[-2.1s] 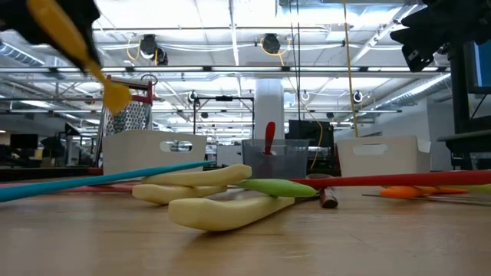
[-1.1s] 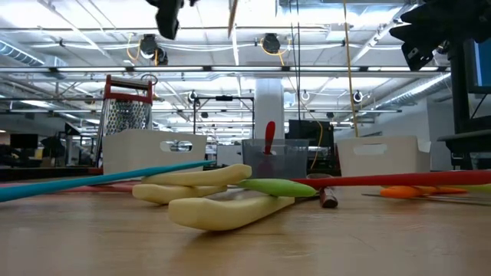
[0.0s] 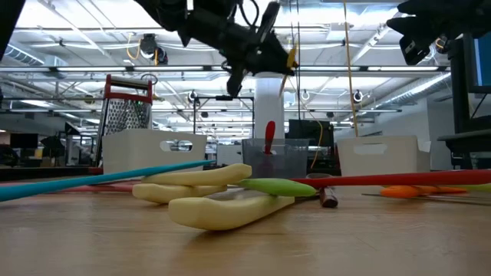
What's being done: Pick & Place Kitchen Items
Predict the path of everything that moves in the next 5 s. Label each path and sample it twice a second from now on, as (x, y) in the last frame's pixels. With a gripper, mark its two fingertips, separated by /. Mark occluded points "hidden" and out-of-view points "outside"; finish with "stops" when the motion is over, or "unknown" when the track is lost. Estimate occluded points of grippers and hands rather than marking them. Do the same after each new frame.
yellow silicone spatula: (288, 70) (275, 88) (270, 94) (262, 69) (277, 100) (273, 109) (269, 119) (272, 131) (278, 131) (280, 130) (281, 134)
robot's left gripper: (296, 68)/(297, 66) (284, 86)/(285, 84) (278, 95)/(279, 94) (269, 73)/(270, 71) (282, 103)/(284, 102) (274, 124)/(276, 123) (269, 127)/(271, 126) (275, 136)/(278, 135) (281, 135)/(287, 132) (280, 136)/(286, 133) (277, 138)/(290, 132)

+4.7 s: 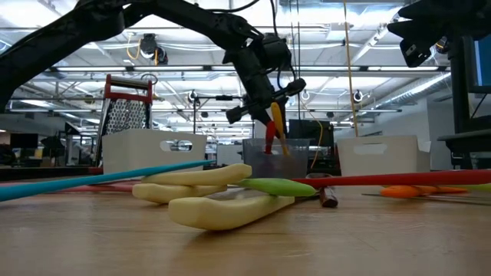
yellow silicone spatula: (281, 131) (281, 137) (282, 142) stops
robot's left gripper: (281, 136)/(287, 133) (276, 138)/(293, 129) (279, 97)/(297, 82) (285, 49)/(304, 29) (287, 34)/(310, 14) (257, 42)/(282, 25) (213, 45)/(235, 34) (182, 70)/(198, 65) (156, 106)/(167, 107) (121, 107)/(137, 99) (101, 108)/(116, 89)
robot's right gripper: (399, 25)/(389, 38) (399, 25)/(389, 38) (399, 25)/(390, 38) (399, 25)/(390, 38) (399, 26)/(390, 38) (399, 26)/(389, 38) (399, 26)/(389, 38) (399, 26)/(389, 38) (398, 24)/(389, 38) (397, 25)/(389, 39) (382, 14)/(374, 29)

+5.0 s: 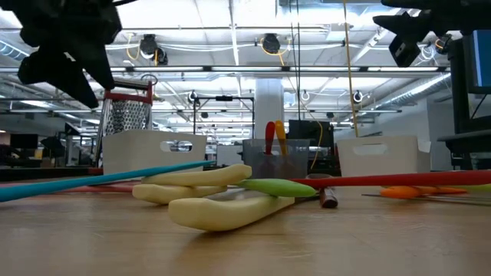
robot's left gripper: (101, 108)/(116, 89) (104, 84)/(111, 63) (93, 88)/(94, 66) (87, 94)/(90, 71) (95, 79)/(96, 53) (101, 40)/(87, 5) (95, 33)/outside (69, 56)/(30, 13) (75, 59)/(40, 17) (77, 60)/(44, 18) (82, 4)/outside
robot's right gripper: (382, 14)/(374, 29) outside/(354, 10) outside outside outside outside outside outside/(262, 8) (259, 1)/(259, 20) (260, 1)/(259, 19) (286, 19)/(284, 33)

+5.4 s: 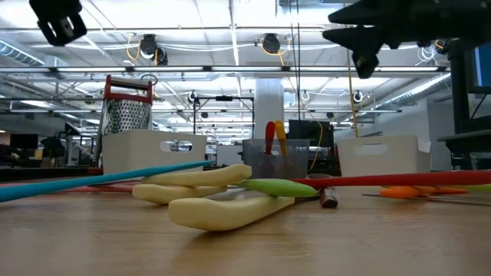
robot's left gripper: outside outside outside outside (141, 71)/(155, 26) (121, 88)/(136, 52) (101, 119)/(116, 82) (70, 177)/(72, 158) (78, 181)/(81, 165) (80, 174)/(86, 162) (89, 180)/(94, 169)
robot's right gripper: (326, 28)/(322, 42) (358, 17)/(351, 31) (383, 5)/(374, 21) outside/(382, 16) stops

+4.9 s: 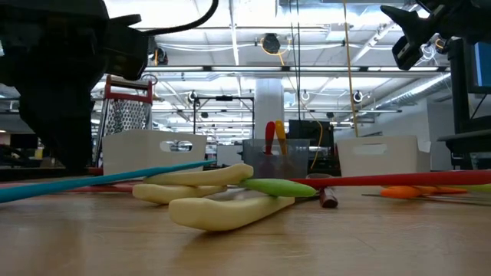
teal silicone spatula: (98, 179) (98, 179) (98, 177) (103, 115) (154, 42) (239, 7) (267, 18) (288, 34) (300, 63) (291, 90) (283, 101)
robot's left gripper: (86, 174)/(90, 162) (84, 221)/(87, 220) (82, 207)/(82, 206) (77, 152)/(77, 149) (154, 32)/(156, 28) (248, 1)/outside (272, 17)/(273, 14) (297, 28)/(297, 26) (307, 62)/(308, 60) (296, 91)/(297, 89) (282, 114)/(283, 113)

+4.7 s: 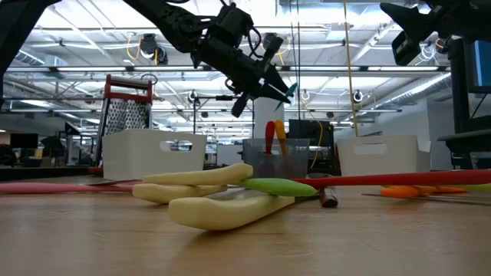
teal silicone spatula: (286, 97) (281, 104) (276, 112) (278, 125) (282, 140) (286, 146) stops
robot's left gripper: (292, 97)/(293, 96) (281, 116)/(282, 114) (282, 114)/(283, 113) (276, 123)/(277, 122) (273, 125)/(275, 122) (269, 128)/(276, 120) (292, 97)/(298, 85) (318, 39)/(324, 21) (333, 19)/outside (336, 10)/outside outside
robot's right gripper: (392, 0)/(381, 16) (392, 0)/(381, 15) (392, 0)/(381, 15) (392, 0)/(381, 15) (392, 0)/(381, 15) (392, 0)/(381, 15) (392, 0)/(381, 15) (392, 2)/(381, 17) (392, 9)/(381, 24) (395, 12)/(384, 27) (392, 25)/(381, 39)

